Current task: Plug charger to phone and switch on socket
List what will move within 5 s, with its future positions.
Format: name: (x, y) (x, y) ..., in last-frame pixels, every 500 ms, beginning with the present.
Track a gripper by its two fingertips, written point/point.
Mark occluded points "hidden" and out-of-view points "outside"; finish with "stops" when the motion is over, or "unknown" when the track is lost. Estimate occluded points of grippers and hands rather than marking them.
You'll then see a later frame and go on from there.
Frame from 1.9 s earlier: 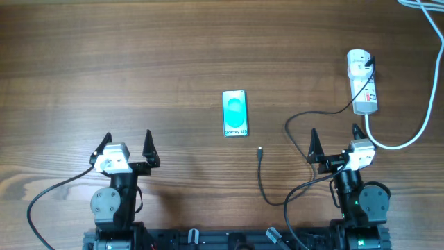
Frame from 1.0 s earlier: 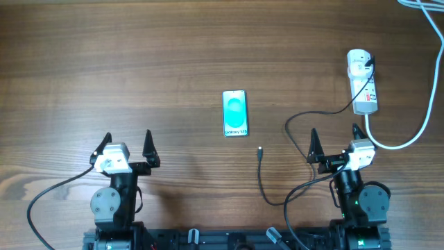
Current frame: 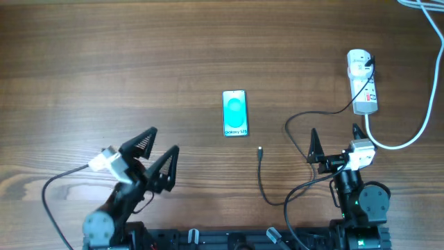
robot's left gripper: (154, 128)/(175, 145) (148, 111)/(176, 99) (196, 119)/(232, 112) (215, 90)/(249, 85) (218, 110)/(249, 108) (220, 106)/(251, 105) (218, 109)/(249, 108) (218, 109)/(249, 108) (220, 111)/(251, 112) (222, 113)/(253, 113) (226, 113)/(249, 114)

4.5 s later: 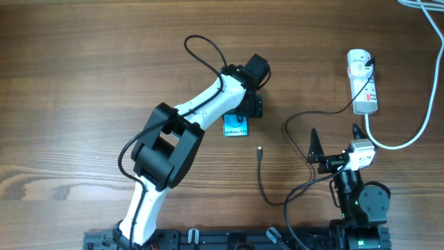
blue-screen Galaxy phone: (235, 113) (237, 111) (239, 109) (237, 102) (231, 84) (225, 71) (222, 69) (214, 65) stops
robot's left gripper: (222, 113)/(253, 113) (226, 113)/(249, 114) (226, 117)/(248, 118) (237, 101)/(254, 89) (227, 80)/(231, 59) (225, 79)/(229, 57) (224, 79)/(227, 55) (213, 74)/(214, 48) stops
robot's right gripper: (314, 130)/(352, 125) (314, 130)/(352, 125) (314, 130)/(352, 125) (314, 130)/(352, 125) (314, 130)/(352, 125) (314, 130)/(352, 125) (314, 130)/(352, 125) (314, 130)/(352, 125) (314, 130)/(352, 125) (314, 130)/(352, 125) (312, 129)/(341, 127)

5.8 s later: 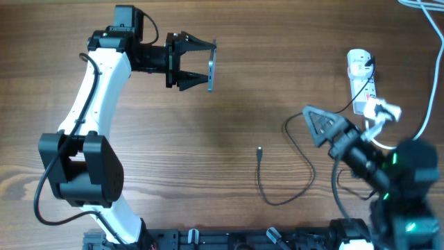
robot's right gripper: (305, 108)/(320, 116) (254, 111)/(280, 115) (203, 83)/(238, 82) (201, 75)/(228, 75) (205, 71)/(220, 71) (207, 70)/(217, 70) (212, 70)/(214, 70) (212, 72)/(214, 72) (224, 67)/(226, 68) (228, 65)/(229, 67) (231, 64)/(231, 66)

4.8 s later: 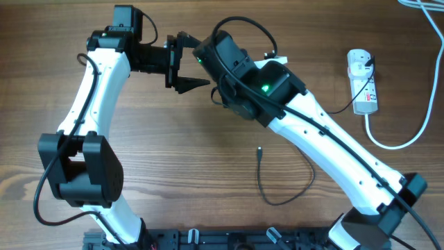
blue-screen Galaxy phone: hidden hidden (214, 67) (211, 67) (210, 67) (212, 63) (213, 64) (207, 68) (193, 72) (182, 75) (181, 75)
robot's left gripper: (210, 81)/(213, 48) (210, 79)/(213, 49) (211, 78)/(213, 50) (211, 76)/(213, 52) (211, 73)/(212, 57) (211, 66)/(211, 65) (211, 65)/(211, 64) (207, 67)/(207, 67) (190, 72)/(190, 72) (177, 75)/(178, 74) (177, 75)/(177, 74)
robot's right gripper: (228, 68)/(229, 70) (228, 67)/(228, 69) (224, 68)/(224, 70) (219, 68)/(220, 70) (218, 69)/(218, 70) (217, 63)/(218, 71) (232, 43)/(259, 76) (305, 77)/(341, 104) (282, 105)/(314, 125) (253, 127)/(284, 140) (235, 143)/(266, 150)

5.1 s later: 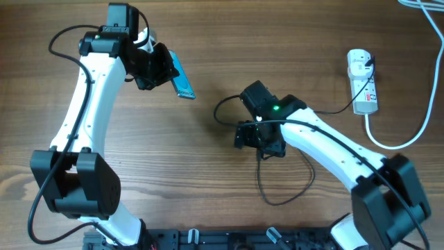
robot's right gripper: (239, 144)/(267, 150) (247, 157)/(270, 159) (250, 158)/(271, 159) (250, 157)/(270, 159) (248, 159)/(269, 160) (249, 159)/(267, 160) (248, 159)/(266, 161) (248, 160)/(266, 161) (252, 160)/(265, 161) stops

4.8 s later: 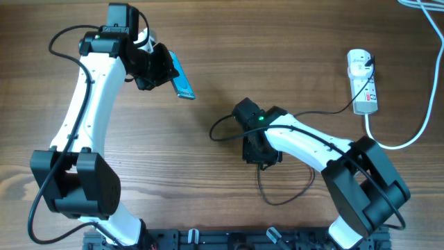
blue-screen Galaxy phone: (180, 75) (180, 75) (180, 75) (180, 75) (180, 75) (185, 63) (203, 53) (214, 51) (216, 53) (219, 55) (223, 56)
black charger cable: (302, 149) (302, 149) (302, 149) (302, 149) (302, 149) (296, 147) (291, 143) (283, 132) (280, 120) stops
robot's left gripper: (176, 75)/(177, 75) (176, 75)/(177, 75) (176, 75)/(177, 75) (176, 75)/(177, 75) (176, 75)/(177, 75) (182, 66)/(183, 65) (201, 52)/(201, 51) (212, 53)/(213, 52) (216, 55)/(216, 55) (218, 57)/(219, 57) (222, 59)/(222, 58)
robot's right gripper: (254, 160)/(263, 161) (254, 160)/(263, 161) (256, 161)/(262, 161) (257, 161)/(261, 162) (259, 162)/(259, 162) (249, 156)/(250, 156) (238, 148)/(239, 148) (220, 130)/(220, 130) (221, 107)/(222, 107) stops

